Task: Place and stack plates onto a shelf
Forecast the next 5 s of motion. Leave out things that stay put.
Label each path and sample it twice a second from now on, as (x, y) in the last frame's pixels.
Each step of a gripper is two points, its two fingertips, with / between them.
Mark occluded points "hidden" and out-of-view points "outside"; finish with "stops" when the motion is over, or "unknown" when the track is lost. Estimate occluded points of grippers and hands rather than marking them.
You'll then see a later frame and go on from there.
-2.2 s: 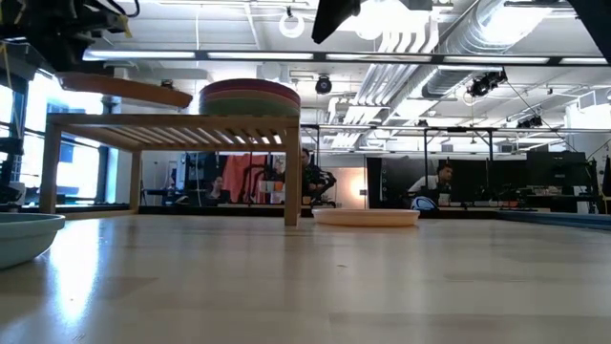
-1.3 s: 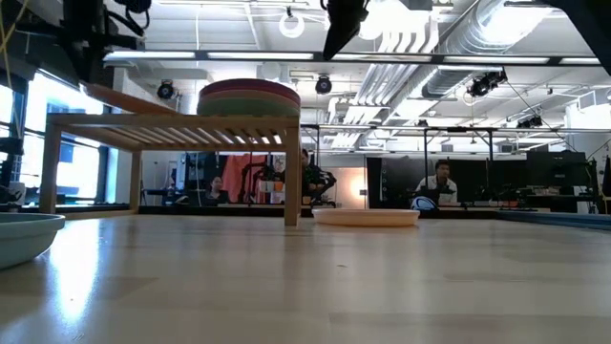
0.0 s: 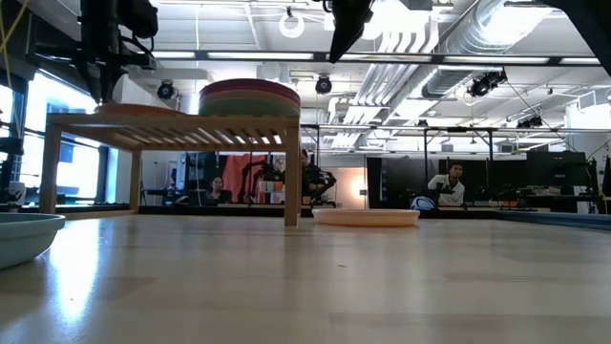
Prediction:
robot's left gripper: (99, 103)/(104, 103) (112, 89)/(117, 89) (129, 65)/(133, 63) (139, 53)/(140, 49) (155, 49)/(156, 45) (154, 48)/(156, 43) (152, 41)/(154, 37) (152, 42)/(155, 38) (155, 46)/(157, 42) (160, 57)/(163, 53) (161, 58)/(165, 55)
robot's right gripper: (331, 61)/(331, 62) (338, 60)/(339, 63) (336, 49)/(338, 53) (372, 94)/(374, 98) (482, 116)/(475, 123) outside outside outside outside outside (465, 93)/(465, 93)

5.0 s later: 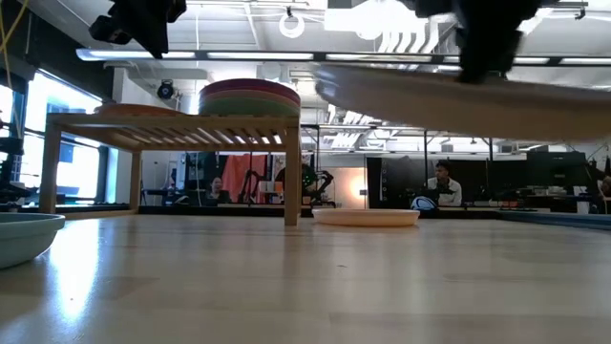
beige plate: (475, 102) (324, 44) (316, 64) (300, 82) (284, 78) (276, 72) (272, 68) (262, 59) (254, 55) (250, 55) (246, 54)
robot's left gripper: (161, 58)/(165, 55) (182, 60)/(185, 56) (195, 61)/(198, 57) (211, 58)/(214, 54) (217, 58)/(220, 54) (216, 58)/(219, 54) (214, 60)/(217, 56) (213, 60)/(216, 56) (212, 61)/(212, 60) (206, 62)/(206, 61) (206, 61)/(206, 61)
robot's right gripper: (465, 93)/(465, 93) (378, 45)/(378, 45) (373, 60)/(373, 60) (357, 79)/(357, 79) (347, 78)/(347, 78) (337, 70)/(337, 70) (336, 67)/(336, 67) (323, 57)/(323, 57) (323, 55)/(323, 56) (322, 54)/(322, 55) (317, 47)/(318, 47)

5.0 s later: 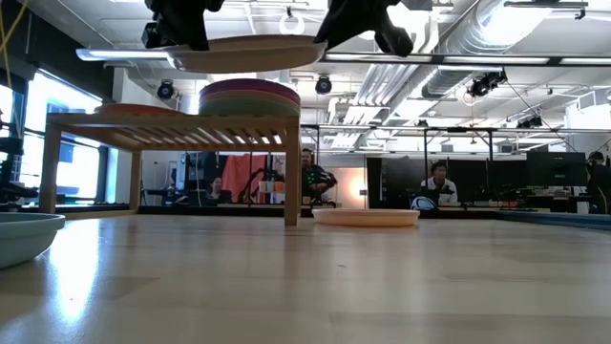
beige plate: (246, 54) (239, 53) (223, 52) (209, 54) (193, 57) (173, 65) (145, 74) (145, 91) (148, 99) (148, 100) (147, 106)
robot's left gripper: (206, 61)/(206, 61) (207, 60)/(207, 60) (191, 62)/(191, 62) (171, 58)/(171, 57) (148, 57)/(149, 56) (130, 60)/(130, 60) (97, 63)/(98, 63) (99, 78)/(100, 78) (108, 91)/(108, 91) (105, 93)/(111, 93) (96, 92)/(107, 92)
robot's right gripper: (317, 47)/(318, 47) (312, 41)/(320, 52) (310, 43)/(324, 63) (312, 47)/(322, 64) (318, 57)/(325, 69) (322, 65)/(326, 74) (330, 75)/(332, 81) (331, 76)/(333, 81) stops

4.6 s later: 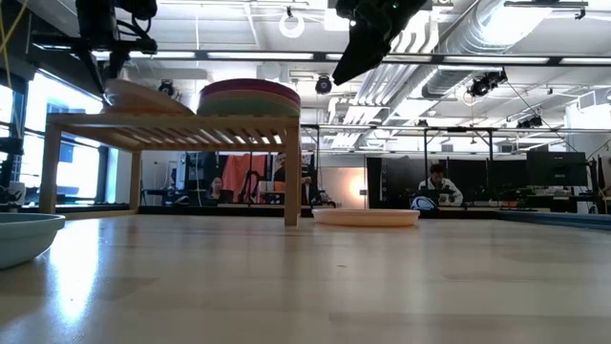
peach plate: (366, 217) (366, 217) (366, 217) (366, 217) (366, 217) (366, 217) (366, 217) (364, 217) (376, 217) (385, 217) (386, 218)
robot's left gripper: (104, 93)/(113, 93) (96, 92)/(108, 92) (109, 82)/(119, 80) (158, 53)/(163, 46) (171, 18)/(174, 7) (179, 22)/(182, 11) (196, 39)/(200, 28) stops
robot's right gripper: (333, 78)/(335, 83) (333, 78)/(335, 83) (334, 79)/(336, 84) (357, 102)/(357, 109) (373, 157)/(370, 160) (386, 193)/(379, 191) (392, 215)/(385, 211) (394, 229)/(388, 223) (383, 215)/(383, 214) (386, 212)/(386, 212) (393, 215)/(393, 215)

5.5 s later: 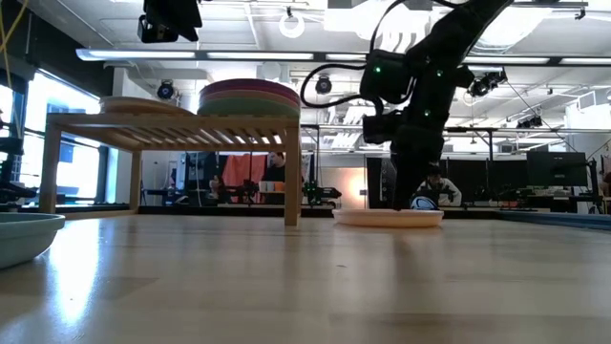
peach plate: (388, 218) (388, 218) (388, 218) (388, 218) (388, 218) (390, 218) (400, 196) (408, 148) (398, 91) (377, 57) (354, 43)
robot's right gripper: (395, 209)/(395, 209) (377, 194)/(377, 194) (362, 168)/(362, 171) (378, 213)/(379, 213) (381, 228)/(382, 226) (386, 226)/(386, 226) (379, 185)/(379, 185) (390, 142)/(390, 142) (386, 53)/(386, 53) (392, 10)/(392, 10) outside

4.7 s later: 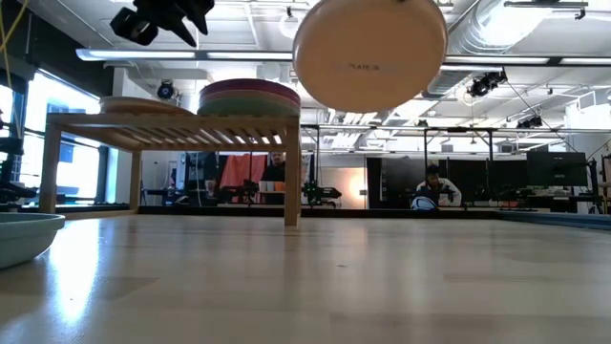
peach plate: (369, 52) (343, 37) (317, 23) (290, 9) (292, 10) (290, 6) (281, 2) (255, 9) (211, 18) (188, 30) (170, 39)
robot's left gripper: (195, 46)/(203, 37) (195, 44)/(205, 36) (200, 33)/(211, 24) (214, 46)/(226, 37) (220, 46)/(222, 45) (221, 47)/(221, 47) (219, 46)/(219, 46) (196, 49)/(196, 49) (159, 46)/(159, 46) (128, 48)/(128, 48) (113, 54)/(113, 54)
robot's right gripper: (399, 3)/(399, 3) outside outside outside outside outside outside outside (389, 4)/(370, 11) (360, 36)/(352, 41) (347, 63)/(341, 64)

